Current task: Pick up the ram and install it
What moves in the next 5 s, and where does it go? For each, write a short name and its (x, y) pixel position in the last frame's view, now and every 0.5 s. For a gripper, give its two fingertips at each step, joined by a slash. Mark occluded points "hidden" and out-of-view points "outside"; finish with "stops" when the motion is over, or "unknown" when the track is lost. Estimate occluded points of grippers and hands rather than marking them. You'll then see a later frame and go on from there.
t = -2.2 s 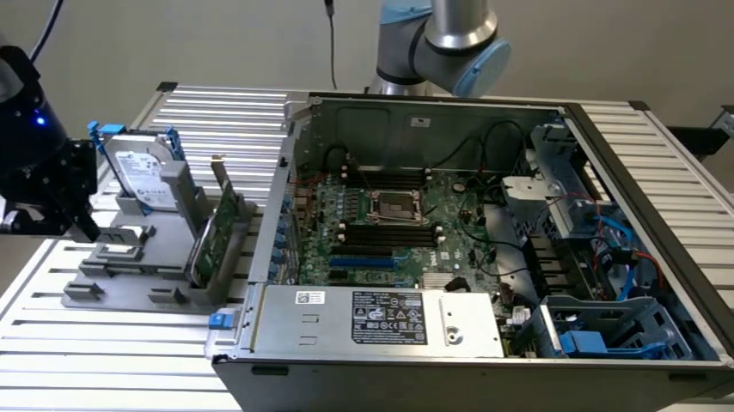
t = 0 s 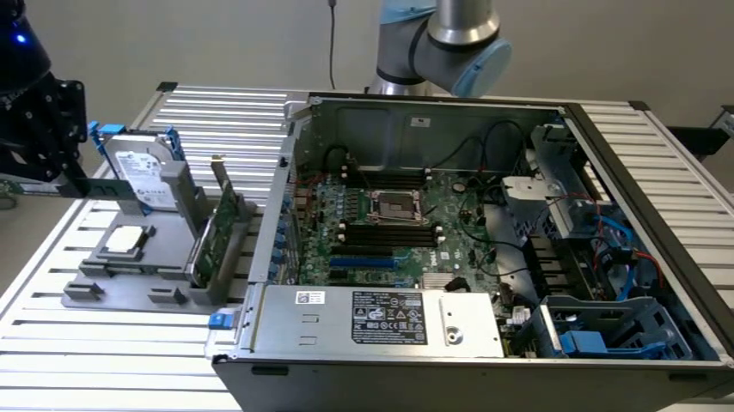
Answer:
green RAM stick: (65, 188) (80, 182) (97, 177) (112, 173) (127, 168) (143, 164) (159, 159) (175, 155) (191, 151) (206, 147) (222, 145)
gripper: (80, 189)/(77, 192) (94, 184)/(91, 187) (111, 179)/(108, 182) (126, 174)/(124, 178) (142, 170)/(140, 173) (156, 165)/(154, 169) (172, 161)/(170, 164) (187, 157)/(185, 160) (202, 153)/(201, 156) (218, 150)/(216, 153) (234, 147)/(232, 150)

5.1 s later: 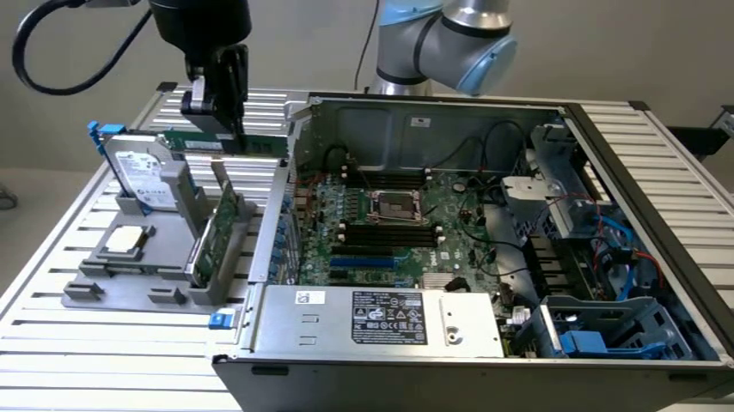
green RAM stick: (225, 144) (243, 141) (261, 139) (279, 137) (296, 135) (314, 134) (331, 133) (348, 132) (365, 130) (381, 129) (389, 130)
gripper: (237, 146)/(236, 149) (253, 144)/(252, 147) (270, 142)/(269, 145) (287, 140)/(287, 143) (305, 139)/(304, 141) (322, 137)/(322, 140) (339, 136)/(339, 138) (357, 134)/(357, 136) (373, 132)/(373, 135) (389, 131)/(389, 133) (398, 132)/(398, 135)

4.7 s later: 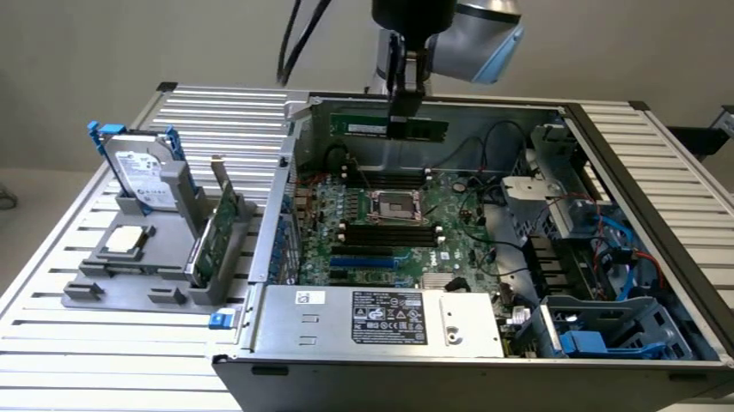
green RAM stick: (388, 128) (389, 131) (391, 135) (393, 138) (400, 139) (411, 141) (409, 146) (407, 151) stops
gripper: (395, 130)/(395, 133) (398, 134)/(398, 137) (397, 138)/(397, 141) (398, 140)/(399, 143) (405, 141)/(405, 143) (415, 143)/(415, 146) (414, 149)/(414, 152) (413, 155)/(413, 157) stops

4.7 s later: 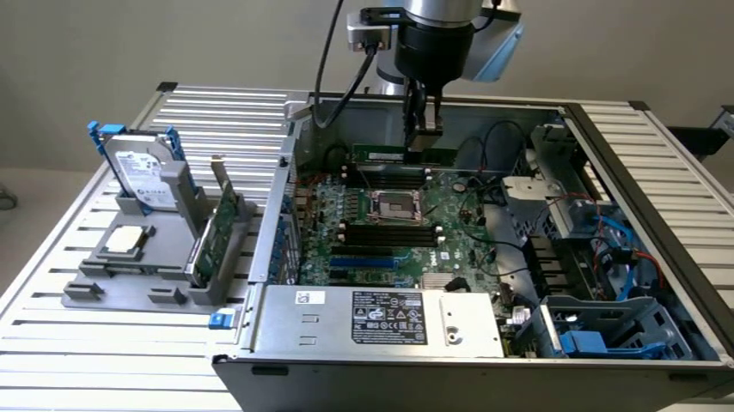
green RAM stick: (405, 154) (405, 154) (404, 157) (403, 165) (402, 172) (401, 179) (400, 186) (398, 192) (397, 198) (396, 205) (394, 212)
gripper: (410, 157)/(410, 160) (410, 157)/(410, 160) (407, 159)/(408, 162) (406, 165)/(406, 167) (405, 171)/(406, 174) (405, 180)/(405, 183) (405, 189)/(405, 191) (404, 195)/(404, 197) (403, 200)/(403, 203) (402, 207)/(402, 209) (401, 214)/(401, 216)

